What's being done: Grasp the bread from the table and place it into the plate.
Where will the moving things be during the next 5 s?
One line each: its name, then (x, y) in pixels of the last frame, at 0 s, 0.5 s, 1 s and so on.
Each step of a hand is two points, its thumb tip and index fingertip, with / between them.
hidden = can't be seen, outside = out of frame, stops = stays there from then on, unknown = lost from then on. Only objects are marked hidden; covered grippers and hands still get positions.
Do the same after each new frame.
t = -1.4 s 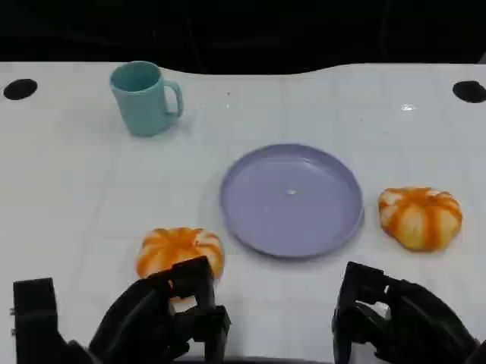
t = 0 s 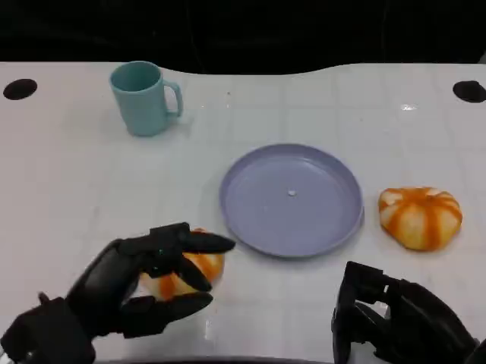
orange striped bread roll: (181, 262) (181, 262) (181, 262) (180, 260) (176, 250) (180, 238) (217, 216) (253, 194) (284, 179) (289, 192) (295, 205)
hand on the left: (212, 298)/(235, 244) (205, 299)/(225, 243) (198, 300)/(215, 243) (192, 297)/(206, 240) (189, 280)/(196, 229) (192, 263)/(196, 218) (220, 244)/(229, 202) (248, 225)/(262, 186) (270, 211)/(289, 174) (274, 214)/(292, 174) (277, 217)/(294, 174)

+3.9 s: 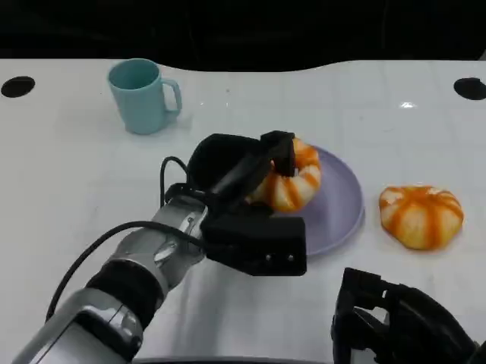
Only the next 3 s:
orange striped bread roll: (283, 176) (288, 189) (294, 202) (299, 215) stops
hand on the left: (270, 210)/(289, 174) (273, 213)/(291, 174) (276, 216)/(294, 174) (279, 219)/(296, 174) (232, 251)/(237, 296) (226, 306)/(225, 352) (229, 316)/(221, 360)

